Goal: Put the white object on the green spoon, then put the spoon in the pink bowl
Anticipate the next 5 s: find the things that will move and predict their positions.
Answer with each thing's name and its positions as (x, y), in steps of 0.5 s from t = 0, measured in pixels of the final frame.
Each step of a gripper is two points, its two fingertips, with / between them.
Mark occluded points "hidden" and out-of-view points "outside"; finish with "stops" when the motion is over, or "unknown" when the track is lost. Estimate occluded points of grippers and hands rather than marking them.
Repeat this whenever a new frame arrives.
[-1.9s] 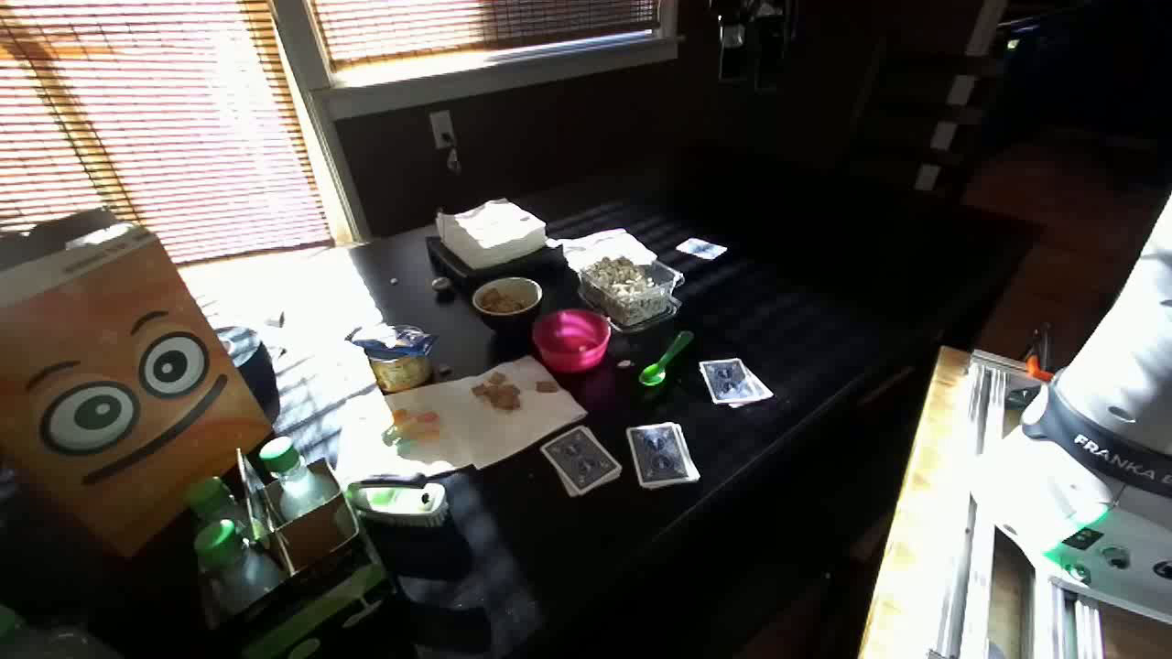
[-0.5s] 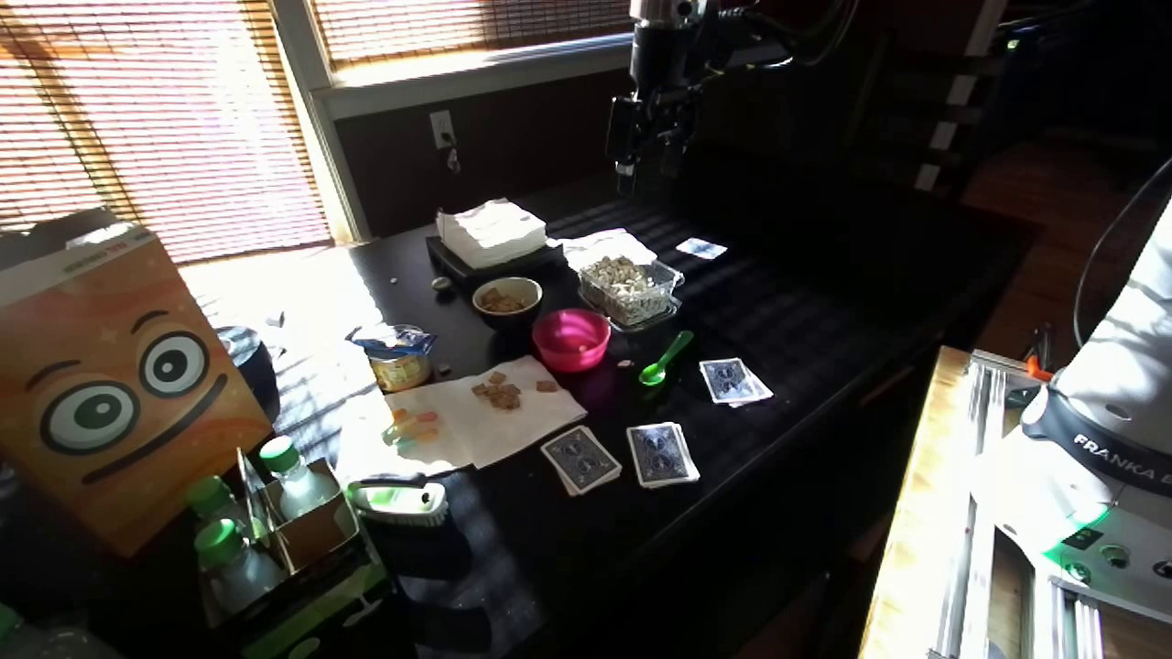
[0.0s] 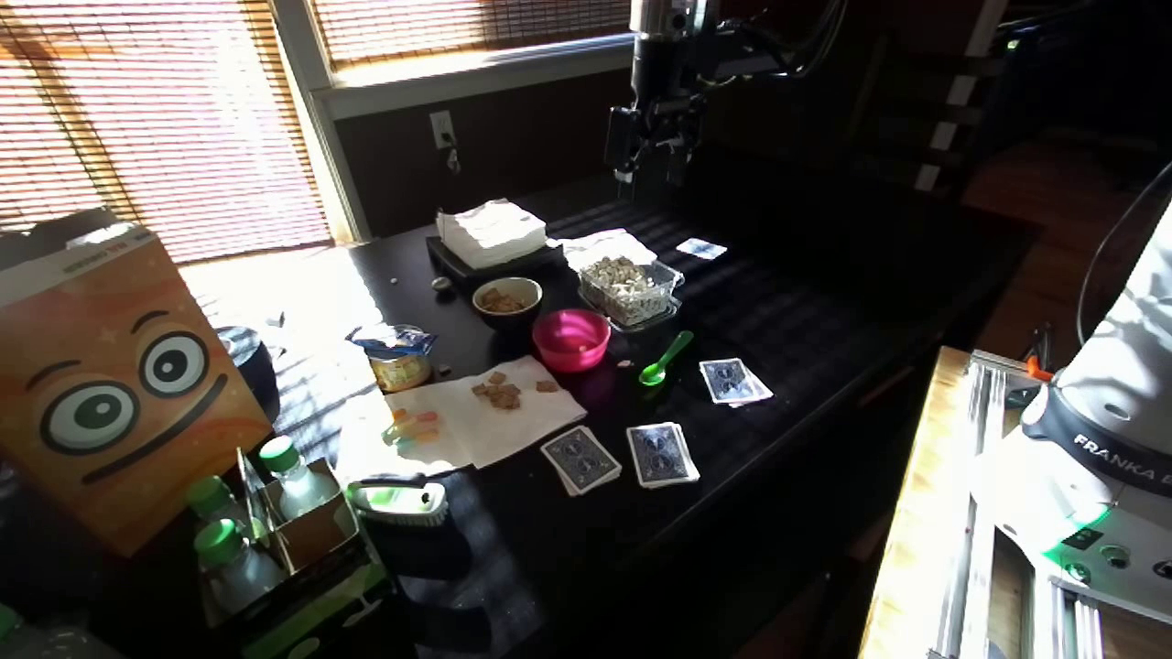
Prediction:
gripper: (672, 181)/(628, 198) (647, 203)/(597, 218) (644, 225)/(597, 239) (642, 245)/(597, 258) (652, 251)/(604, 261) (653, 272)/(603, 276) (652, 274)/(602, 274) (653, 272)/(603, 270) (651, 264)/(603, 259) (653, 271)/(606, 267) (642, 283)/(617, 281)

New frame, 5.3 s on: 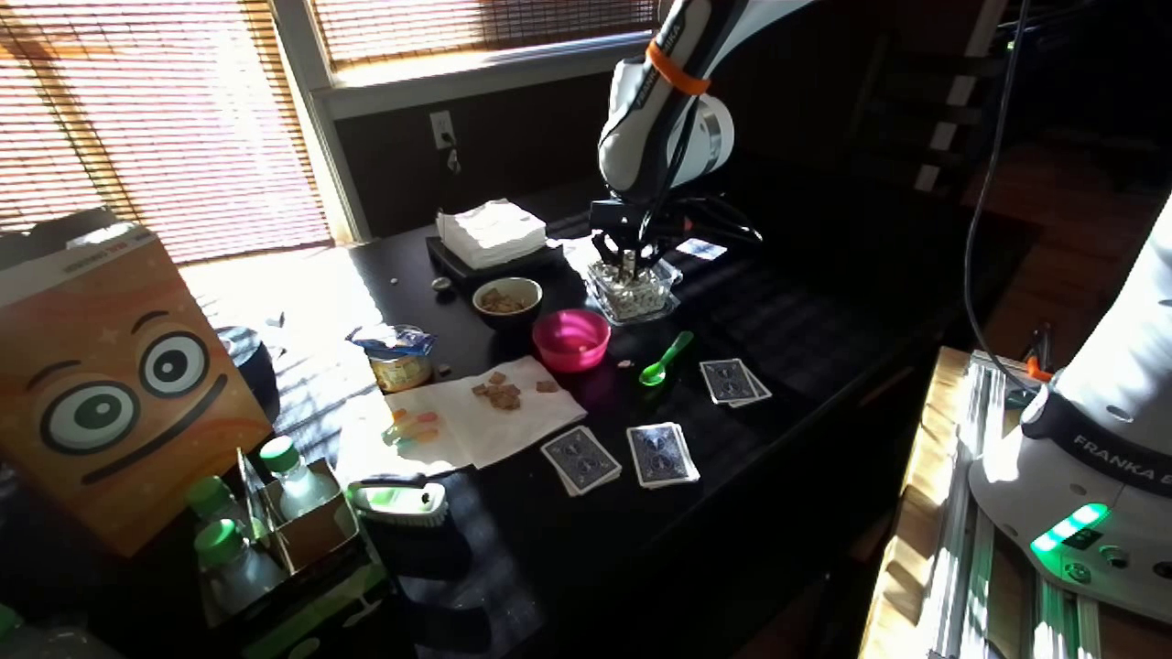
small white food piece: (628, 278) (628, 278) (628, 278) (628, 278) (623, 271) (622, 266) (626, 269) (633, 288) (650, 319) (667, 351) (663, 362)
gripper: (633, 281)/(621, 280) (637, 281)/(620, 280) (633, 281)/(624, 280) (632, 280)/(623, 279) (627, 270)/(618, 269) (623, 268)/(614, 268) (628, 264)/(619, 266) (637, 283)/(630, 287) (657, 323)/(653, 328) (669, 348)/(667, 353) (670, 361)/(667, 367)

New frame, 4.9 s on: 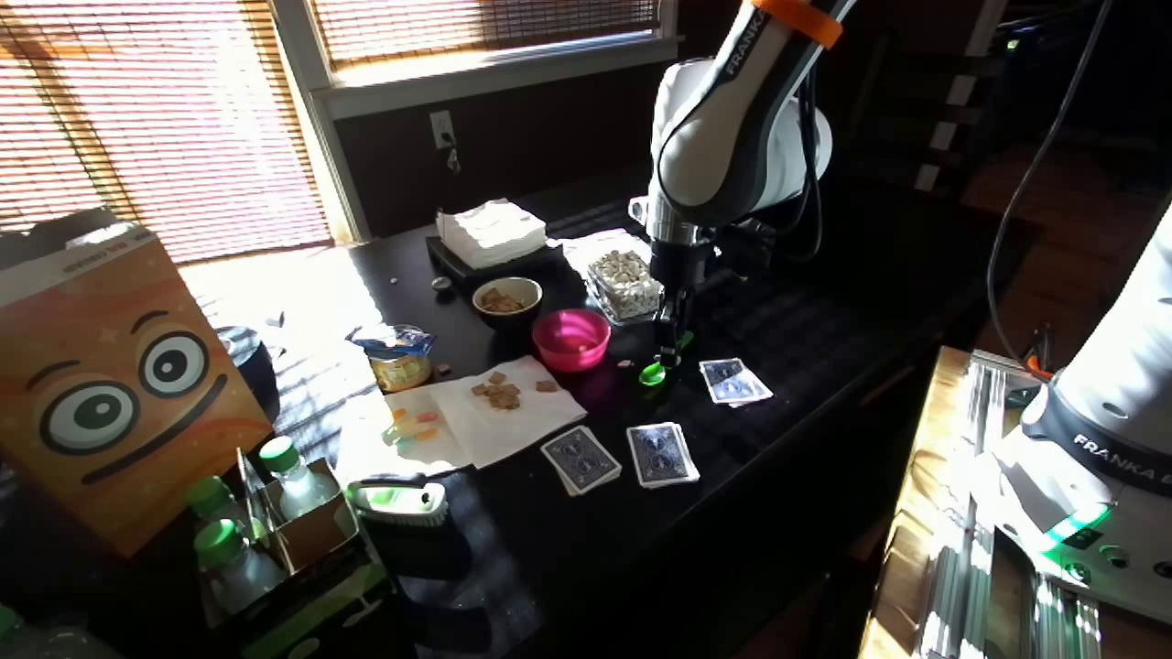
gripper: (670, 358)/(667, 364) (659, 362)/(655, 368) (655, 368)/(651, 374) (653, 369)/(649, 374) (652, 368)/(647, 373) (659, 359)/(644, 376) (662, 349)/(639, 376) (676, 340)/(639, 360) (700, 333)/(649, 345) stops

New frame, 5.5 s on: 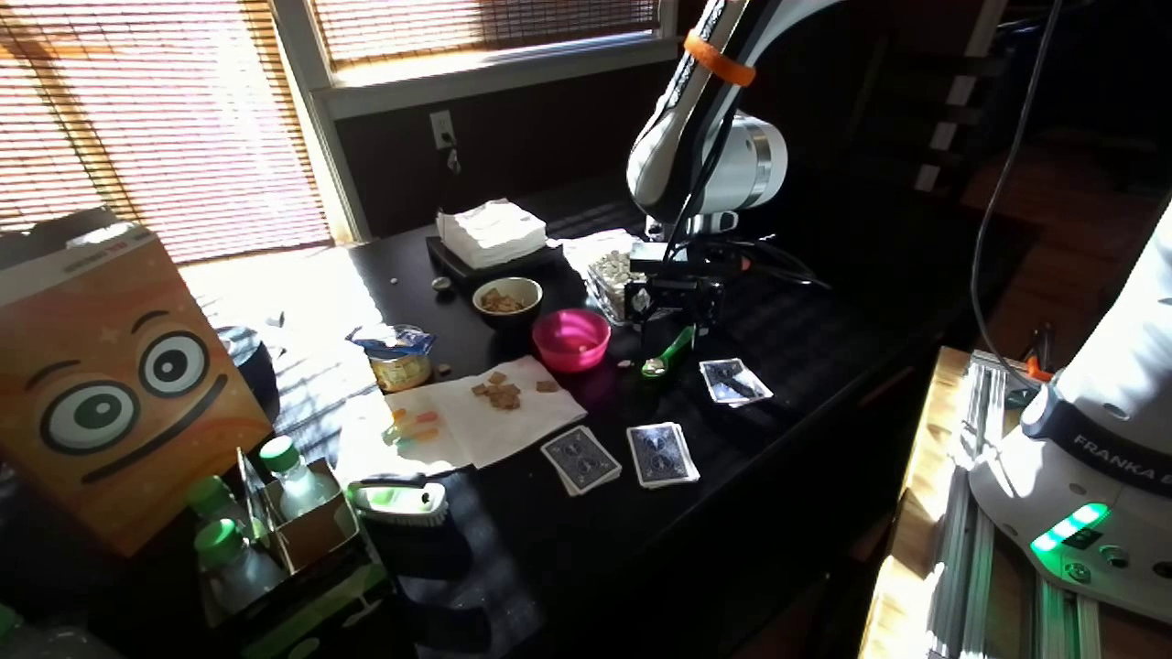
green plastic spoon: (670, 353) (668, 353) (668, 352) (668, 350) (668, 349) (663, 342) (659, 328) (645, 310) (618, 291) (591, 272) (566, 264)
small white food piece: (654, 366) (654, 366) (657, 367) (667, 368) (666, 367) (661, 362) (655, 349) (640, 331) (614, 310) (587, 290) (564, 283)
gripper: (693, 346)/(645, 343) (682, 351)/(652, 349) (684, 351)/(650, 349) (673, 353)/(661, 352) (670, 351)/(660, 351) (666, 346)/(657, 345) (662, 335)/(653, 334) (658, 322)/(648, 321) (640, 300)/(630, 298) (605, 274)/(595, 272) (565, 262)/(555, 261)

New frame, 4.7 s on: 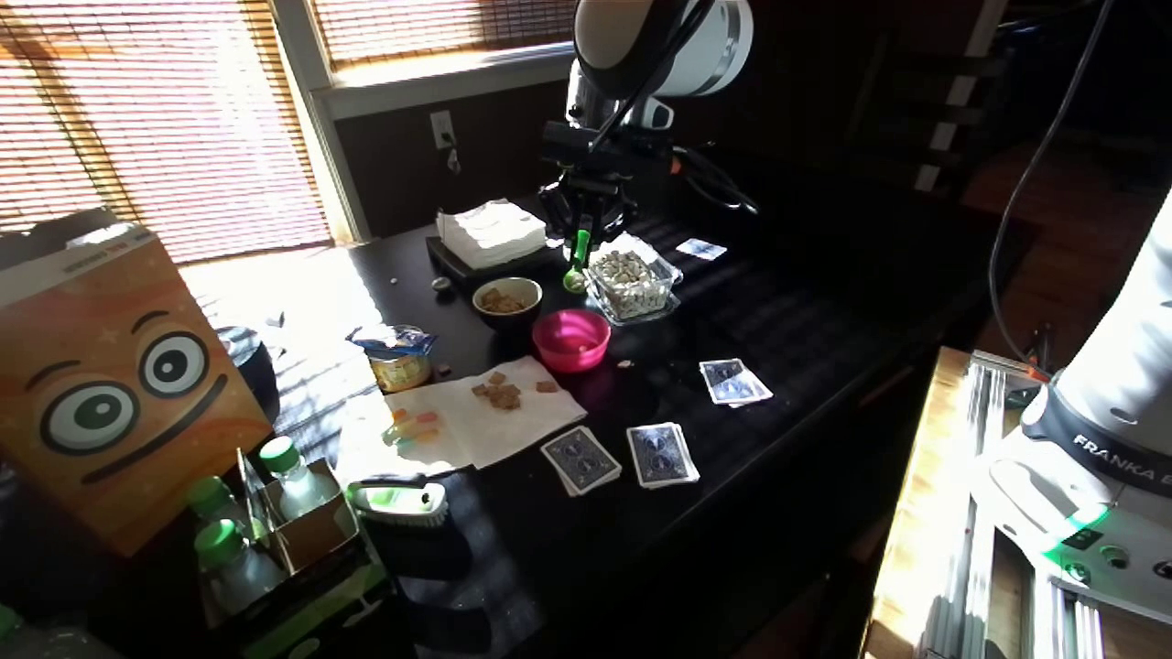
green plastic spoon: (579, 264) (559, 265) (548, 273) (531, 277) (530, 273) (530, 270) (534, 268) (537, 272) (537, 276) (531, 270) (526, 260)
small white food piece: (575, 280) (558, 285) (552, 291) (545, 297) (548, 297) (552, 297) (558, 297) (565, 319) (569, 342) stops
gripper: (583, 264)/(573, 262) (560, 266)/(550, 265) (546, 268)/(537, 268) (528, 271)/(520, 271) (532, 271)/(525, 272) (531, 270)/(525, 271) (532, 269)/(527, 270) (540, 274)/(536, 275) (537, 278)/(533, 278) (532, 273)/(529, 273) (526, 263)/(523, 264)

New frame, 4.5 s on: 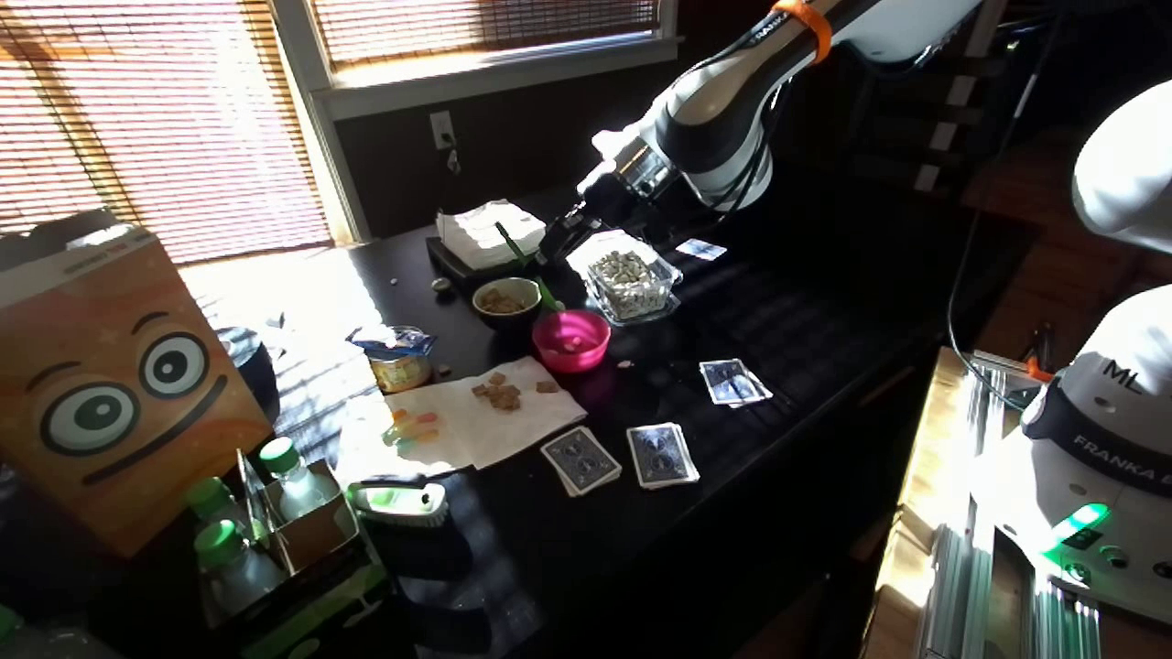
green plastic spoon: (531, 271) (526, 261) (526, 256) (533, 249) (551, 250) (599, 269) (659, 294) (677, 305) (668, 309) (665, 319) (661, 328)
gripper: (532, 273)/(529, 274) (526, 264)/(524, 265) (524, 259)/(521, 259) (533, 250)/(528, 249) (550, 249)/(543, 248) (593, 266)/(585, 266) (663, 294)/(655, 296) (680, 303)/(672, 305) (669, 312)/(661, 314) (657, 323)/(649, 325) (660, 331)/(651, 332)

